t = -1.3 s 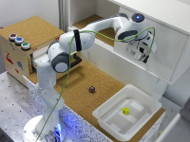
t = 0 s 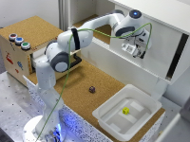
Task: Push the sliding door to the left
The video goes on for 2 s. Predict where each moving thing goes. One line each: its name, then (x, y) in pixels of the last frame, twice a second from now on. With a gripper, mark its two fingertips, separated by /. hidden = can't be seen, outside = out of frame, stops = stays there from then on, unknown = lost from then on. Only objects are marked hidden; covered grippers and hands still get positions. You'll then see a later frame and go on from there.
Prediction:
white sliding door: (142, 41) (131, 36) (119, 30) (108, 24) (99, 20)
gripper: (139, 46)/(136, 45) (128, 41)/(125, 39) (114, 34)/(111, 33) (104, 28)/(101, 27) (96, 24)/(93, 23)

